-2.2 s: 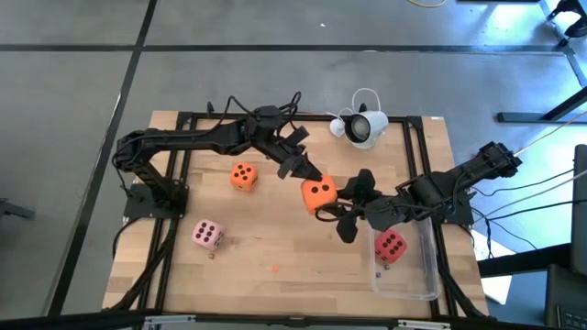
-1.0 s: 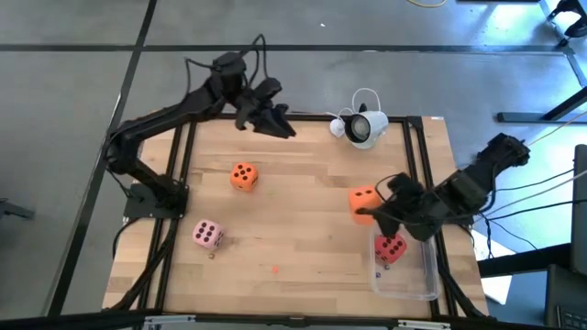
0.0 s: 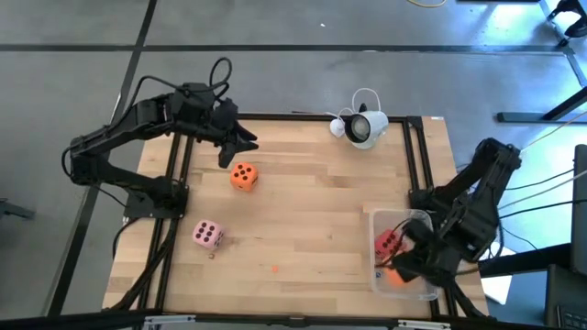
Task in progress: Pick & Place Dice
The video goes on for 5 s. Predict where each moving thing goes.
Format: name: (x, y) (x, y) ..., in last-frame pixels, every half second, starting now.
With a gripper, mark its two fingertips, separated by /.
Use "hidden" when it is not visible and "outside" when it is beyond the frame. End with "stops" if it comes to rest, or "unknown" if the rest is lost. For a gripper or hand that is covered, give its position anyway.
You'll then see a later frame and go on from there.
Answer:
large orange die: (398, 270) (395, 276) (390, 279) (385, 277) (379, 271) (381, 273) (383, 275) stops
clear plastic bin: (404, 254) (401, 257) (397, 259) (394, 258) stops
robot's left gripper: (257, 139)/(258, 146) (257, 139)/(258, 145) (257, 139)/(258, 145) (258, 138)/(259, 144) (258, 138)/(259, 144) (258, 138)/(259, 144) (264, 150)/(265, 157) (274, 204)/(271, 214) (277, 232)/(275, 243) (273, 250)/(270, 261) (268, 265)/(263, 276)
robot's right gripper: (412, 267)/(412, 267) (405, 280)/(405, 280) (399, 282)/(399, 282) (393, 285)/(393, 285) (380, 282)/(391, 277) (377, 285)/(396, 276) (385, 258)/(405, 249) (369, 242)/(388, 234) (363, 209)/(381, 200) (371, 194)/(387, 183) (364, 189)/(381, 179)

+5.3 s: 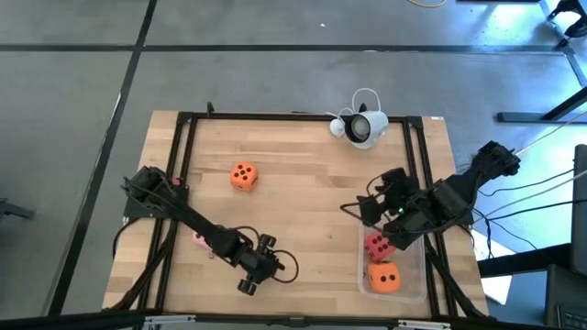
tiny orange die: hidden hidden hidden hidden hidden (303, 175) (305, 159) (306, 157) (306, 159) stops
robot's left gripper: (271, 268)/(267, 279) (275, 266)/(271, 277) (277, 267)/(273, 277) (278, 269)/(278, 270) (296, 223)/(296, 223) (304, 162)/(304, 162) (306, 161)/(306, 161) stops
robot's right gripper: (358, 197)/(376, 188) (353, 203)/(371, 194) (353, 203)/(370, 194) (353, 203)/(370, 194) (349, 206)/(364, 190) (327, 184)/(340, 161) (310, 173)/(319, 152) (301, 174)/(308, 155) (296, 169)/(303, 152) (297, 166)/(301, 156) (301, 163)/(303, 158)

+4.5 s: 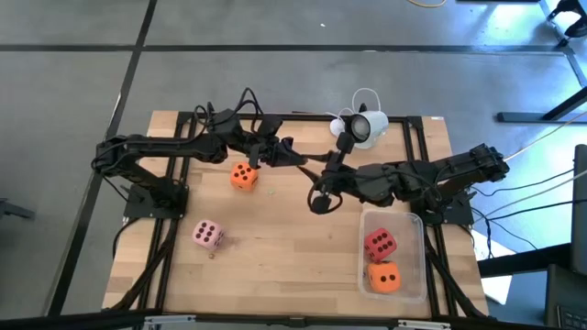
tiny orange die: (306, 159) (306, 161) (317, 164) (340, 178) hidden hidden hidden hidden hidden hidden hidden
robot's left gripper: (306, 160)/(305, 160) (308, 157)/(306, 158) (306, 160)/(301, 162) (294, 146)/(289, 148) (279, 137)/(279, 137) (242, 128)/(244, 129) (231, 132)/(234, 136) (233, 134)/(237, 139) (232, 133)/(237, 139) (232, 135)/(237, 141) (232, 141)/(236, 146)
robot's right gripper: (297, 166)/(301, 156) (301, 163)/(303, 158) (309, 169)/(310, 165) (339, 173)/(341, 170) (372, 204)/(374, 202) (394, 230)/(396, 228) (392, 247)/(394, 245) (391, 248)/(394, 247) (383, 254)/(398, 248) stops

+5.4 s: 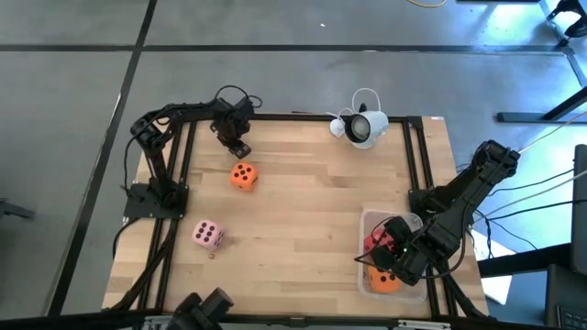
tiny beige die: hidden hidden hidden hidden hidden hidden hidden hidden hidden (265, 168) (278, 171)
robot's left gripper: (230, 146)/(235, 151) (231, 143)/(236, 148) (231, 142)/(235, 147) (231, 146)/(234, 150) (233, 146)/(236, 149) (236, 147)/(236, 147) (232, 151)/(232, 151) (235, 145)/(235, 146) (248, 148)/(248, 148) (260, 162)/(260, 163) (285, 179)/(285, 179)
robot's right gripper: (382, 256)/(394, 251) (382, 257)/(394, 251) (382, 257)/(394, 252) (381, 257)/(393, 252) (380, 259)/(392, 254) (380, 260)/(392, 254) (380, 260)/(392, 254) (373, 252)/(384, 247) (375, 235)/(387, 229) (352, 203)/(360, 189) (325, 175)/(332, 158)

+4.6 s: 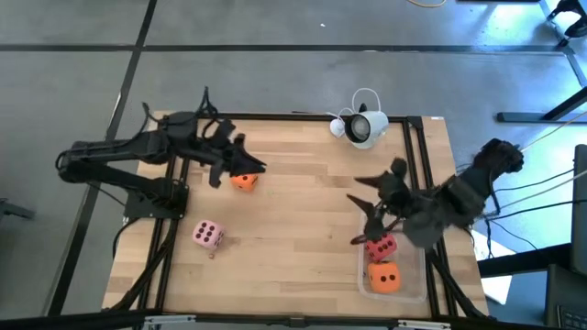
tiny beige die: (265, 168) (281, 172) (293, 172) (299, 164) (302, 166) (302, 166) (301, 167) (302, 165) (306, 161) (309, 157) hidden
robot's left gripper: (266, 167)/(266, 167) (288, 179)/(287, 179) (292, 171)/(291, 171) (299, 165)/(298, 165) (303, 166)/(303, 166) (302, 165)/(302, 165) (302, 166)/(301, 166) (302, 165)/(302, 165) (302, 162)/(298, 164) (297, 158)/(290, 161) (281, 161)/(276, 165)
robot's right gripper: (347, 195)/(355, 180) (319, 177)/(326, 159) (300, 184)/(307, 162) (296, 183)/(301, 163) (294, 178)/(299, 162) (295, 175)/(298, 162) (295, 172)/(298, 161) (297, 164)/(298, 160) (297, 163)/(299, 159) (307, 158)/(309, 154) (347, 170)/(349, 166)

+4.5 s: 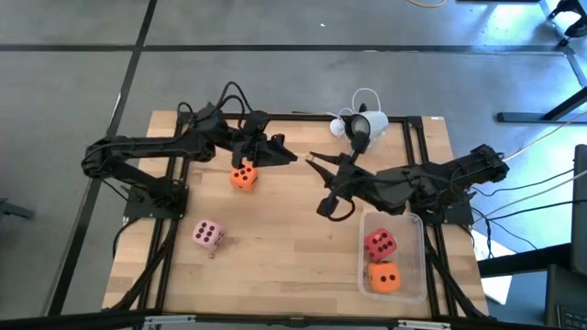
robot's left gripper: (297, 158)/(290, 161) (281, 161)/(276, 165) (264, 164)/(264, 168) (250, 167)/(252, 172) (237, 175)/(238, 181) stops
robot's right gripper: (307, 158)/(309, 154) (347, 170)/(349, 166) (373, 206)/(375, 204) (395, 238)/(398, 236) (393, 251)/(396, 251) (382, 254)/(385, 254) (378, 239)/(382, 238) (378, 240)/(381, 240) (374, 245)/(377, 245) (367, 250)/(378, 247) (368, 258)/(384, 253)

